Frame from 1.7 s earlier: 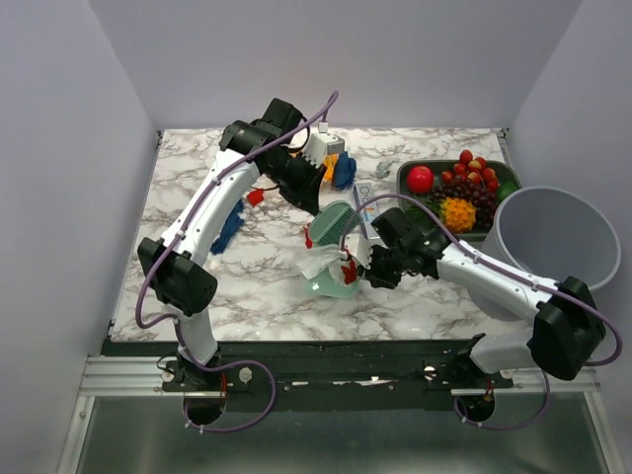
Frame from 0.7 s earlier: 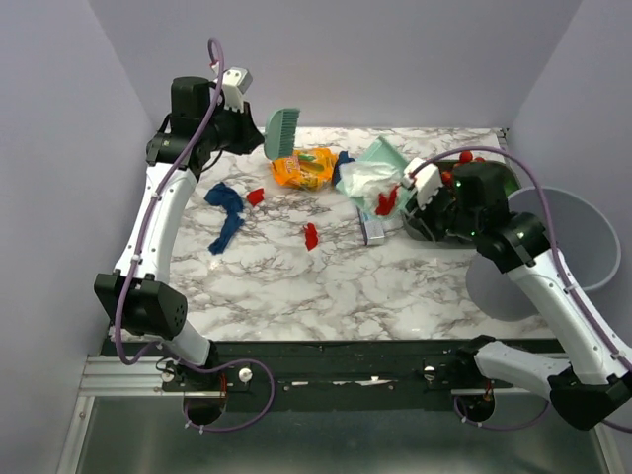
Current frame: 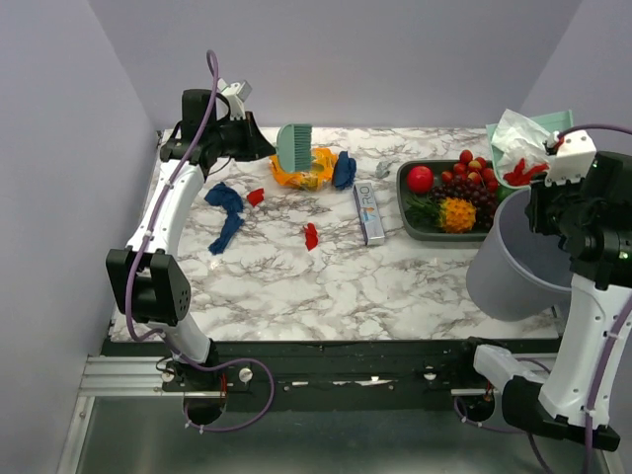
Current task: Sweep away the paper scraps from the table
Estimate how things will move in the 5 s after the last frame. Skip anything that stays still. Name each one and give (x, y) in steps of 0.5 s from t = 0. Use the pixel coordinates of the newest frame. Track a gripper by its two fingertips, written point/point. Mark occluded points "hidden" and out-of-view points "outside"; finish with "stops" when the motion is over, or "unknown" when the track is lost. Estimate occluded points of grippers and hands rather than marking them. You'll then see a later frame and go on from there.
green hand brush: (286, 148) (293, 147) (295, 146) (295, 145) (296, 142) (318, 123) (365, 139) (374, 146) (358, 142) (369, 138) (371, 161)
green dustpan: (533, 153) (574, 179) (568, 205) (582, 194) (568, 146) (431, 142) (394, 226) (395, 238) stops
white paper scrap: (520, 138) (552, 168) (545, 200) hidden hidden hidden hidden hidden hidden hidden hidden
red paper scrap: (523, 174) (562, 192) hidden hidden hidden hidden hidden hidden hidden hidden hidden
robot's left gripper: (273, 149)/(274, 149) (279, 148)/(280, 148) (280, 146)/(281, 146) (281, 145)/(282, 145) (275, 143)/(276, 143) (304, 121)/(304, 121) (353, 139)/(353, 139) (361, 145)/(362, 145) (345, 151)/(345, 151) (367, 140)/(368, 139) (361, 163)/(362, 162)
robot's right gripper: (531, 208)/(543, 206) (584, 237)/(598, 236) (604, 258)/(615, 252) outside (628, 173)/outside (452, 185)/(459, 179) (419, 270)/(424, 266) stops

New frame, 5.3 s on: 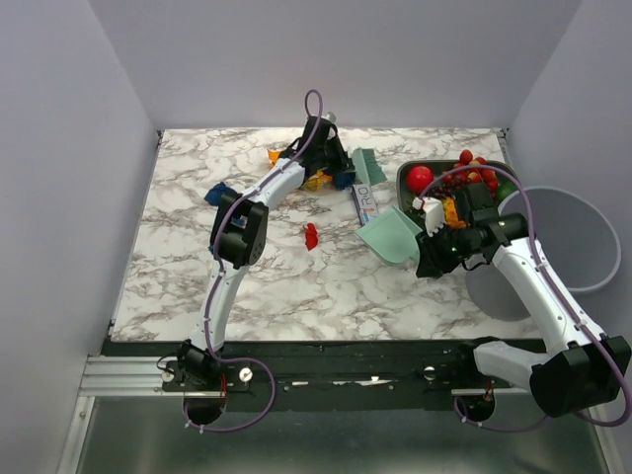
green hand brush: (363, 166) (329, 179) (323, 180) (316, 163) (319, 180) (319, 194) (298, 204) (317, 222) (320, 207) (315, 201) (335, 227)
green dustpan: (394, 238) (393, 239) (387, 243) (378, 259) (376, 265) (377, 271) (380, 277) (375, 273) (375, 275) stops
red paper scrap: (311, 236) (311, 236) (311, 236) (311, 236) (305, 250) (300, 264) stops
blue paper scrap: (343, 173) (317, 190) (304, 195) (304, 194) (309, 215) (316, 235) (322, 232) (337, 243) (355, 259) (360, 274) (364, 281)
grey paper scrap: hidden hidden (331, 203) (333, 202) (337, 215) (340, 229) (340, 231) hidden (345, 238) (345, 238) hidden
orange snack bag: (303, 168) (295, 169) (291, 170) (290, 171) (288, 169) stops
robot's left gripper: (349, 167)/(350, 167) (311, 171)/(312, 171) (314, 186)/(314, 186) (304, 160)/(305, 161) (320, 188)/(321, 189) (310, 193)/(311, 193) (281, 209)/(282, 209) (311, 216)/(311, 216) (315, 204)/(315, 204) (303, 205)/(304, 206) (327, 223)/(328, 223)
robot's right gripper: (419, 272)/(424, 268) (419, 272)/(424, 268) (416, 270)/(421, 265) (412, 283)/(415, 276) (409, 276)/(412, 270) (414, 291)/(417, 284) (419, 291)/(422, 284) (410, 292)/(414, 286) (406, 285)/(410, 279) (416, 299)/(419, 292) (415, 299)/(418, 292)

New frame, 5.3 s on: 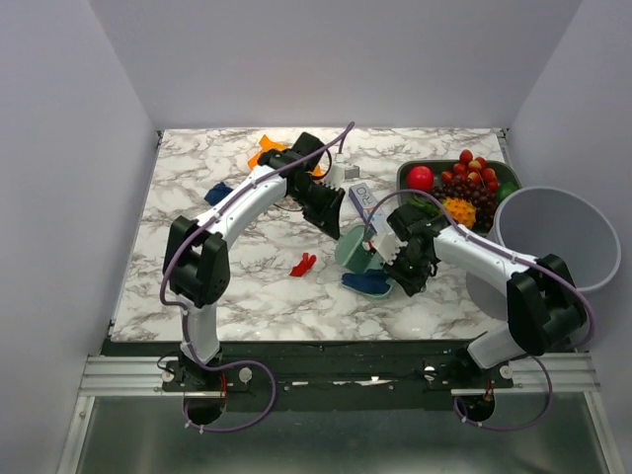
green hand brush: (350, 246) (316, 223) (274, 240) (308, 257) (328, 250) (321, 231) (303, 253) (306, 302) (306, 274) (298, 237) (271, 241)
green dustpan: (373, 276) (369, 276) (372, 286) (361, 288) (350, 283) (355, 291) (361, 298) (363, 301) (366, 301) (372, 299) (374, 296)
red paper scrap: (303, 265) (303, 265) (305, 266) (315, 278) (315, 313) (310, 322) (310, 322) (311, 324) (304, 291) (300, 275) (300, 275)
blue paper scrap: (366, 282) (357, 276) (355, 282) (347, 283) (343, 283) (341, 274) stops
robot's left gripper: (338, 236)/(338, 237) (302, 215)/(303, 215) (263, 238)/(263, 239) (301, 252)/(301, 252) (316, 252)/(316, 252) (309, 217)/(310, 218) (286, 249)/(286, 250) (291, 292)/(291, 293) (282, 259)/(282, 260) (283, 237)/(284, 238) (248, 238)/(249, 238)
robot's right gripper: (409, 292)/(412, 286) (411, 292)/(413, 285) (410, 295)/(411, 288) (401, 297)/(402, 290) (388, 291)/(389, 284) (393, 298)/(394, 291) (403, 309)/(404, 302) (404, 309)/(405, 301) (404, 308)/(405, 301) (412, 302)/(412, 294) (416, 295)/(416, 287)

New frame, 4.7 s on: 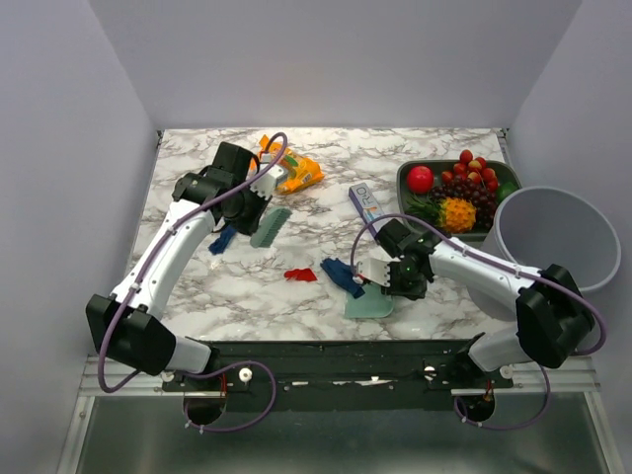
green hand brush: (266, 227) (275, 253) (302, 241) (317, 225) (277, 214) (289, 247) (302, 262) (311, 247) (300, 197) (277, 197) (280, 208)
green dustpan: (372, 296) (376, 296) (353, 285) (336, 279) (348, 290) (348, 296) (346, 299) (337, 291) (333, 276) (327, 212) (415, 139)
red paper scrap: (300, 275) (300, 275) (294, 279) (290, 284) (291, 285) (302, 290) (312, 293) (312, 285) (308, 270) (307, 206) (393, 137)
blue paper scrap: (343, 276) (344, 276) (334, 274) (329, 275) (338, 283) (336, 290) (336, 295) (331, 290) (327, 279) (329, 223) (415, 161)
robot's left gripper: (256, 229)/(257, 229) (265, 251)/(266, 251) (307, 240)/(307, 241) (305, 219)/(306, 219) (267, 212)/(268, 213) (258, 247)/(258, 248) (297, 247)/(298, 248) (293, 240)/(294, 240) (286, 189)/(287, 189) (261, 205)/(262, 205) (269, 210)/(270, 210)
robot's right gripper: (412, 296)/(412, 289) (416, 295)/(415, 288) (394, 290)/(394, 282) (372, 287)/(372, 281) (386, 299)/(387, 292) (401, 309)/(401, 302) (381, 300)/(381, 293) (377, 299)/(377, 292) (369, 292)/(370, 285) (360, 245)/(362, 237) (425, 186)/(432, 181)

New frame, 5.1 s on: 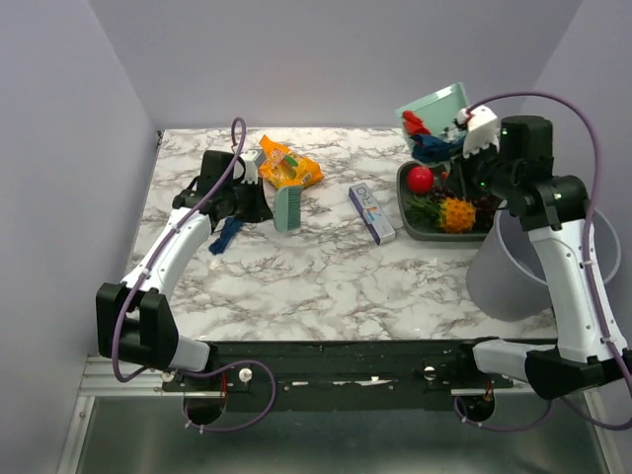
green hand brush: (282, 210) (290, 223) (301, 214) (316, 208) (329, 202) (322, 194) (300, 154) (258, 182) (227, 206) (244, 207) (229, 200)
green dustpan: (438, 124) (554, 139) (576, 185) (586, 199) (596, 200) (584, 178) (499, 107) (405, 138) (330, 168) (334, 189) (348, 271)
red paper scrap: (415, 123) (523, 127) (547, 178) hidden hidden hidden hidden hidden hidden hidden hidden
small red paper scrap: hidden hidden hidden hidden (256, 197) (256, 197) (256, 197) (256, 197) (260, 198) (279, 205) (279, 205)
blue paper scrap: (436, 148) (530, 156) (550, 199) (540, 235) hidden hidden hidden hidden hidden hidden hidden
blue paper scrap: hidden hidden (224, 199) (224, 199) (224, 199) (224, 199) (224, 199) (229, 200) (239, 205) (274, 224) (275, 224)
long blue paper scrap: (226, 233) (226, 233) (226, 233) (226, 233) (226, 233) (226, 233) (226, 233) (226, 233) (231, 236) (258, 250) (258, 250)
grey paper scrap: (452, 132) (556, 150) hidden hidden (549, 250) hidden hidden hidden hidden hidden hidden
robot's left gripper: (271, 215)/(272, 215) (279, 225)/(280, 225) (291, 216)/(291, 216) (306, 207)/(307, 207) (315, 202)/(316, 202) (313, 202)/(314, 202) (287, 160)/(288, 161) (219, 146)/(220, 147) (226, 212)/(227, 212) (230, 207)/(231, 208) (220, 199)/(221, 200)
robot's right gripper: (448, 180)/(456, 176) (531, 197)/(542, 197) (567, 242)/(580, 242) (619, 258)/(630, 254) outside outside (513, 164)/(523, 159) (379, 201)/(383, 194) (366, 201)/(370, 195) (372, 222)/(376, 215) (388, 281)/(390, 274)

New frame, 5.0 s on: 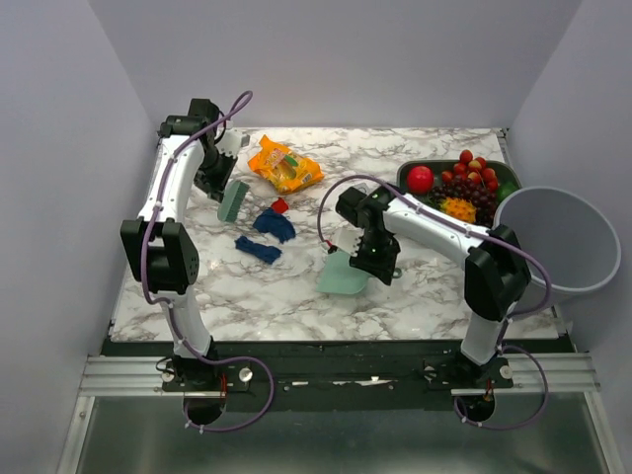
green hand brush: (229, 199) (232, 227) (277, 235) (285, 199) (301, 191) (304, 207) (302, 183) (307, 201) (297, 215) (278, 216) (299, 233)
green dustpan: (348, 272) (336, 276) (329, 276) (341, 287) (349, 285) (351, 283) (351, 284) (353, 285) (352, 283) (347, 279) (339, 273)
blue paper scrap: (275, 224) (275, 224) hidden (328, 212) (329, 212) (330, 212) (315, 215) (310, 220) (303, 237) (302, 238) (320, 254)
long blue paper scrap: (258, 250) (265, 252) (312, 273) (324, 281) (328, 277) (329, 276) (329, 276) (330, 275) (330, 273) stops
robot's left gripper: (219, 200)/(220, 200) (217, 226)/(218, 226) (277, 239)/(277, 239) (266, 201)/(267, 202) (288, 186)/(288, 187) (293, 203)/(294, 204) (279, 196)/(280, 196) (291, 208)/(292, 208) (283, 214)/(284, 215) (252, 221)/(253, 222) (282, 235)/(283, 236)
robot's right gripper: (388, 281)/(390, 274) (377, 285)/(378, 278) (363, 281)/(364, 274) (380, 292)/(381, 285) (390, 293)/(391, 287) (389, 295)/(391, 288) (389, 295)/(390, 289) (393, 295)/(394, 288) (390, 293)/(392, 286) (386, 291)/(388, 285) (379, 287)/(381, 281)

